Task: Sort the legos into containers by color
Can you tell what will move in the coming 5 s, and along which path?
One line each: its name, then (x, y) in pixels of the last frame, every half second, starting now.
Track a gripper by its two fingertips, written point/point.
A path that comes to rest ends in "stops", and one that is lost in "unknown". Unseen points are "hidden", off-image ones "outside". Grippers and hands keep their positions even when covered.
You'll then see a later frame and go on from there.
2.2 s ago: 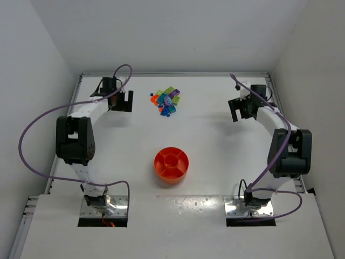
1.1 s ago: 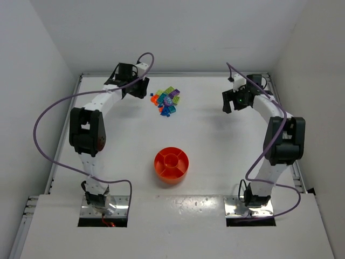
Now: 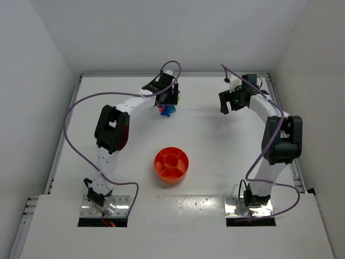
square teal brick: (172, 109) (172, 109) (172, 109) (172, 109) (171, 110) (171, 112) (171, 117) (171, 117) hidden hidden hidden
round blue lego: (165, 112) (165, 112) (165, 112) (164, 112) (163, 113) (162, 115) (157, 121) (154, 125) stops
small orange lego: (161, 110) (161, 110) (161, 110) (161, 110) (161, 110) (159, 111) (156, 114) hidden hidden (154, 115) (154, 115)
robot's left gripper: (161, 101)/(175, 102) (163, 101)/(175, 101) (163, 102)/(174, 102) (161, 104)/(171, 104) (160, 102)/(172, 102) (163, 102)/(172, 103) (156, 113)/(164, 115) (164, 111)/(170, 117) (168, 115)/(173, 121) (170, 112)/(174, 118) (171, 112)/(175, 119)
robot's right gripper: (221, 111)/(235, 105) (222, 113)/(235, 108) (222, 114)/(236, 108) (222, 114)/(236, 108) (222, 113)/(236, 107) (221, 114)/(234, 109) (211, 116)/(224, 114) (194, 107)/(205, 109) (179, 106)/(187, 109) (175, 107)/(180, 111) (174, 107)/(177, 111)

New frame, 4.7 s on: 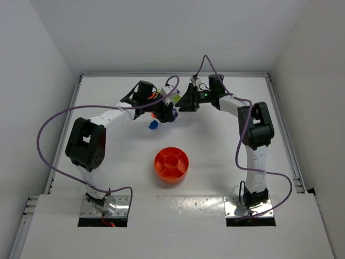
round purple lego: (174, 113) (174, 113) (174, 114) (174, 115) (174, 115) (180, 120) (179, 128) (175, 140) (173, 143) (173, 146) (171, 153)
robot's left gripper: (170, 112)/(175, 119) (171, 112)/(176, 119) (171, 110)/(175, 117) (170, 112)/(174, 119) (149, 102)/(161, 113) (132, 102)/(146, 107) (135, 108)/(146, 112) (136, 110)/(146, 113) (136, 110)/(146, 114) (135, 111)/(145, 115) (135, 113)/(145, 117)
robot's right gripper: (175, 106)/(178, 110) (174, 109)/(176, 113) (174, 110)/(175, 112) (173, 112)/(175, 114) (177, 112)/(178, 113) (185, 121)/(187, 119) (182, 128)/(183, 123) (179, 139)/(179, 134) (176, 143)/(176, 138) (175, 146)/(175, 140) (173, 142)/(173, 134)

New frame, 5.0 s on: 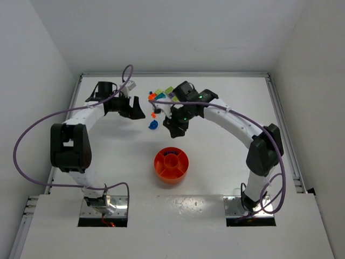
purple rectangular brick: (174, 93) (174, 93) (174, 93) (174, 93) (174, 93) hidden hidden hidden (175, 98) (174, 104) (173, 102)
lime green brick: (176, 99) (176, 99) (176, 99) (176, 99) (176, 99) (175, 100) (173, 103) (171, 106) (170, 108) (168, 113) (166, 121)
lime green brick: (169, 90) (169, 90) hidden (169, 90) (169, 90) hidden hidden hidden (162, 99) hidden hidden
long teal brick: (160, 98) (160, 98) (160, 98) (160, 98) (160, 98) (160, 99) (158, 101) (156, 102) (153, 103) stops
square teal brick: hidden (171, 117) (171, 117) (171, 117) (171, 117) (171, 117) (171, 117) (171, 117) (171, 117) (172, 120) (173, 125)
robot's left gripper: (136, 112)/(145, 116) (162, 88)/(170, 93) (173, 88)/(180, 91) (180, 83)/(189, 88) (177, 86)/(187, 91) (175, 90)/(183, 96) (170, 99)/(176, 103) (171, 98)/(176, 102) (173, 97)/(178, 101) (172, 105)/(175, 107) (170, 106)/(174, 109)
robot's right gripper: (172, 136)/(174, 129) (197, 104)/(206, 100) (205, 102)/(214, 100) (208, 103)/(218, 101) (208, 103)/(217, 101) (207, 102)/(216, 100) (206, 102)/(215, 100) (204, 102)/(213, 100) (204, 102)/(213, 100) (198, 102)/(207, 102) (190, 101)/(195, 104)

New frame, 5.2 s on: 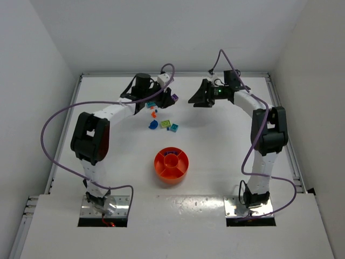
purple rectangular brick: (174, 98) (178, 102) (183, 106) (185, 108) (186, 116) (180, 134) (174, 144) (177, 150) stops
robot's left gripper: (172, 99)/(175, 103) (177, 103)/(180, 107) (182, 106)/(184, 110) (182, 105)/(186, 111) (147, 96)/(157, 100) (136, 106)/(147, 102) (136, 110)/(147, 108) (136, 112)/(147, 112) (159, 115)/(164, 121) (160, 117)/(165, 126) (163, 121)/(167, 129)
robot's right gripper: (189, 102)/(193, 106) (185, 100)/(190, 105) (182, 104)/(186, 108) (183, 106)/(184, 107) (193, 111)/(195, 109) (181, 135)/(181, 131) (174, 146)/(173, 142) (174, 151)/(172, 140) (189, 113)/(196, 108) (197, 110)/(205, 108) (198, 109)/(206, 107)

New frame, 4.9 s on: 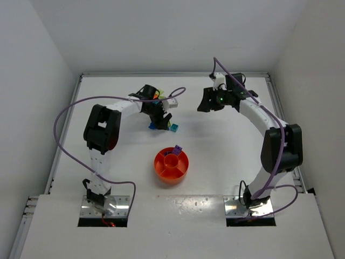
lime green brick: (167, 124) (167, 123) (167, 118) (171, 109) (173, 109) (176, 110) (177, 112) (190, 131) (192, 151) (187, 156) (184, 158)
robot's left gripper: (163, 120)/(167, 129) (163, 122)/(165, 127) (164, 116)/(166, 121) (168, 109)/(170, 114) (171, 109)/(173, 114) (173, 109)/(175, 114) (170, 109)/(175, 119) (161, 105)/(171, 116) (155, 103)/(167, 111) (153, 107)/(165, 112) (148, 108)/(160, 113)
robot's right gripper: (198, 109)/(206, 108) (197, 108)/(204, 107) (188, 107)/(194, 110) (181, 102)/(186, 106) (176, 105)/(181, 109) (175, 107)/(177, 109) (176, 110)/(178, 111) (193, 127)/(194, 124) (193, 153)/(193, 149) (189, 157)/(188, 153) (185, 158)/(184, 154)

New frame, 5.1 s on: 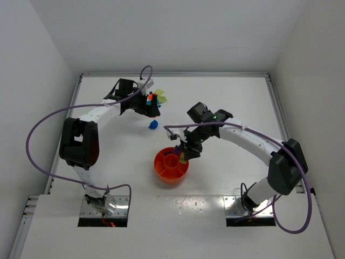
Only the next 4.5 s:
lime green brick: (183, 158) (183, 168) stops
lime green brick: (162, 99) (162, 99) (162, 99) (162, 99) (162, 99) (165, 102) (168, 106) (168, 106) hidden hidden
small pale lime brick: (159, 92) (159, 92) hidden hidden hidden hidden hidden (166, 100) (171, 104) (176, 106)
long teal brick: (153, 103) (153, 103) (153, 103) (153, 103) (153, 103) (150, 106) (147, 109) stops
robot's left gripper: (148, 109)/(160, 114) (149, 93)/(160, 99) (151, 90)/(162, 95) (157, 87)/(167, 93) (157, 90)/(166, 95) (158, 93)/(161, 95) (158, 98)/(162, 101) (166, 98)/(169, 102) (169, 103)/(172, 107) (175, 106)/(178, 110)
robot's right gripper: (185, 159)/(183, 152) (182, 148)/(184, 138) (187, 126)/(193, 119) (189, 124)/(196, 117) (189, 123)/(196, 117) (189, 123)/(196, 117) (183, 103)/(191, 103) (178, 99)/(182, 105) (177, 99)/(181, 106) (176, 102)/(180, 109)

